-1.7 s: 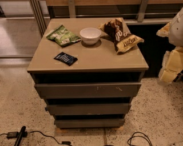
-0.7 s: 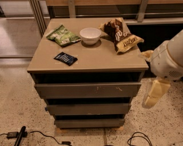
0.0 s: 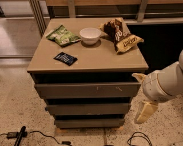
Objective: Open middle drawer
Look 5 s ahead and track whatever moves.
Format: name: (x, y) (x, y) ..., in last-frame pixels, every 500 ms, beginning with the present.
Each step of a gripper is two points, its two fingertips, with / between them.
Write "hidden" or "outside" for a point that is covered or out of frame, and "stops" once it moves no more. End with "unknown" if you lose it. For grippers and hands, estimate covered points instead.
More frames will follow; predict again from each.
robot gripper: (132, 75)/(137, 123) (132, 78)/(134, 124) (129, 81)/(129, 125) (126, 86)/(124, 127) (126, 92)/(120, 129) (121, 97)/(115, 132) (117, 98)/(111, 133) (112, 98)/(106, 132) (107, 99)/(101, 131) (106, 100)/(100, 131) (106, 101)/(98, 131)

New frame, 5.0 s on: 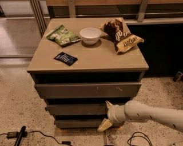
gray drawer: (89, 108) (89, 108) (89, 108) (89, 108) (89, 108) (88, 109) (88, 110) stops
robot gripper: (106, 101)/(98, 131) (105, 101)/(97, 129) (104, 100)/(96, 127) (103, 100)/(94, 124) (103, 100)/(93, 122) (101, 102)/(95, 114) (99, 106)/(96, 114) (99, 109)/(96, 115) (99, 111)/(97, 117) (99, 110)/(97, 116) (100, 108)/(97, 117)

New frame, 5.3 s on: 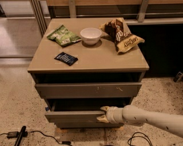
gray drawer: (89, 111) (88, 113) (88, 115) (88, 116) (88, 116) (88, 116) (88, 116) (88, 116) (88, 117) (88, 117) (88, 119)
robot gripper: (100, 108)/(97, 118) (101, 113)/(99, 120) (102, 118)/(100, 124) (103, 119)/(101, 126) (103, 119)/(101, 126) (106, 115)/(100, 133) (108, 110)/(99, 140) (108, 111)/(100, 138) (106, 116)/(101, 132) (105, 120)/(101, 129) (105, 123)/(102, 131)

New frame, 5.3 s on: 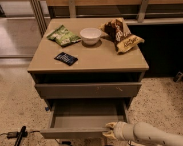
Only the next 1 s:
robot gripper: (106, 125)/(103, 133) (106, 124)/(103, 133) (107, 121)/(102, 134)

